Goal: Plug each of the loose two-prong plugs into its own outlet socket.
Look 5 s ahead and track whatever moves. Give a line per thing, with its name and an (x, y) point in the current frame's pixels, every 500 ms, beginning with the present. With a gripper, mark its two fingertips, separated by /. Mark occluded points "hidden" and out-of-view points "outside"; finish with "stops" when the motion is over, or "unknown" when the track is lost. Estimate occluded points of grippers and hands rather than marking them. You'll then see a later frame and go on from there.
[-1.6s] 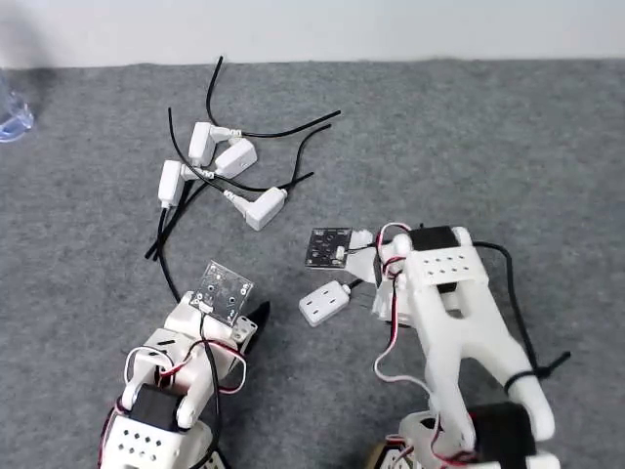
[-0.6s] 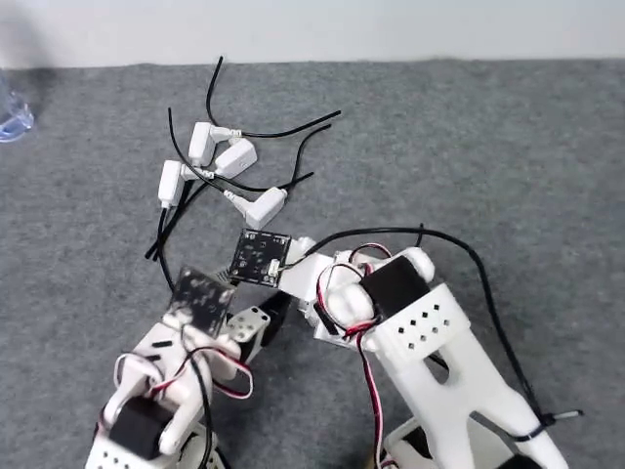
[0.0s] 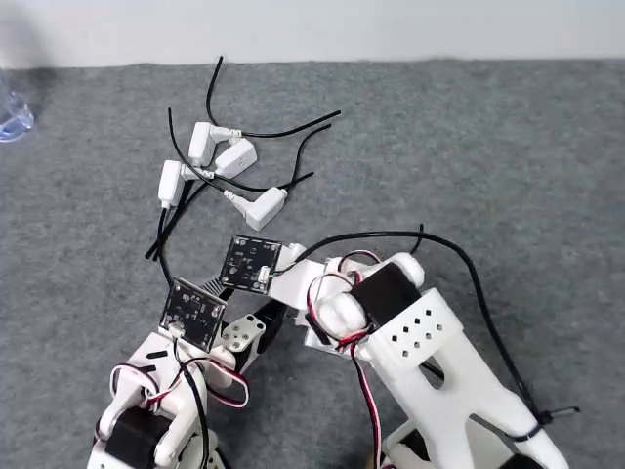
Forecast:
white outlet socket with black cord: hidden hidden hidden (324, 303) (324, 303) (324, 303) (325, 303) (326, 305) (327, 309) (327, 309) (332, 315)
white two-prong plug with black cord: hidden hidden hidden hidden hidden hidden hidden (314, 296) (318, 305) (316, 308) (322, 314)
left gripper: (242, 271)/(286, 295) (240, 273)/(284, 294) (238, 276)/(281, 293) (204, 269)/(244, 282) (193, 290)/(230, 302) (161, 282)/(198, 287) (156, 278)/(193, 281) (159, 277)/(198, 279) (161, 276)/(199, 279) stops
right gripper: (291, 302)/(298, 291) (295, 299)/(302, 288) (300, 296)/(307, 285) (323, 291)/(328, 279) (322, 296)/(326, 284) (311, 292)/(316, 280) (312, 293)/(317, 281) (315, 299)/(318, 287) (317, 304)/(320, 292) (316, 306)/(318, 294) (322, 312)/(322, 299)

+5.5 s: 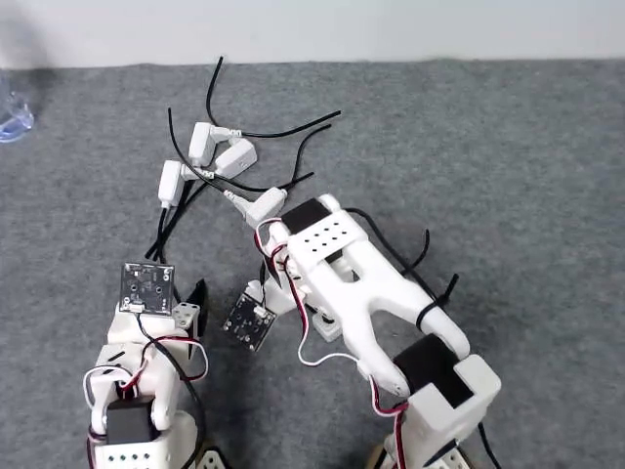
left gripper: (165, 275)/(203, 278) (165, 275)/(203, 278) (165, 273)/(203, 277) (170, 273)/(208, 277) (220, 289)/(254, 301) (273, 304)/(305, 328) (291, 296)/(324, 324) (320, 298)/(347, 324) (323, 301)/(343, 325) (330, 307)/(344, 325) (258, 207)/(275, 220)
right gripper: (324, 318)/(329, 301) (321, 306)/(328, 269) (328, 270)/(327, 190) (409, 222)/(426, 167) (461, 240)/(483, 228) (462, 278)/(475, 276) (460, 279)/(472, 277) (456, 280)/(468, 278) stops

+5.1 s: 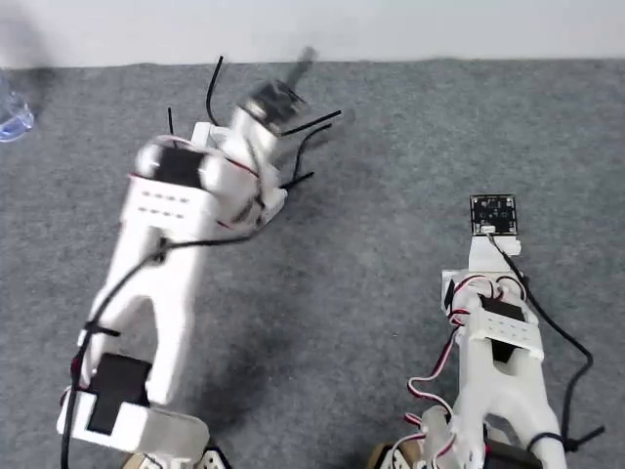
white outlet socket with black cord: hidden hidden hidden (208, 218) (211, 219) (214, 219) (221, 221) (227, 222) stops
white two-prong plug with black cord: hidden hidden hidden (199, 224) (212, 228) (219, 230) (236, 235) (249, 239) stops
left gripper: (244, 187)/(262, 198) (183, 161)/(211, 172) (122, 135)/(161, 146) (79, 158)/(129, 166) (120, 263)/(169, 263) (145, 292)/(183, 290) (153, 296)/(183, 293) (160, 300)/(183, 297) (165, 307)/(185, 304) (171, 315)/(186, 312) (174, 320)/(187, 317)
right gripper: (453, 280)/(465, 278) (451, 280)/(462, 278) (448, 280)/(460, 278) (433, 275)/(445, 272) (426, 287)/(438, 284) (422, 315)/(433, 313) (402, 316)/(413, 315) (388, 318)/(398, 318) (391, 326)/(402, 325) (395, 333)/(406, 332) (397, 338)/(408, 336)

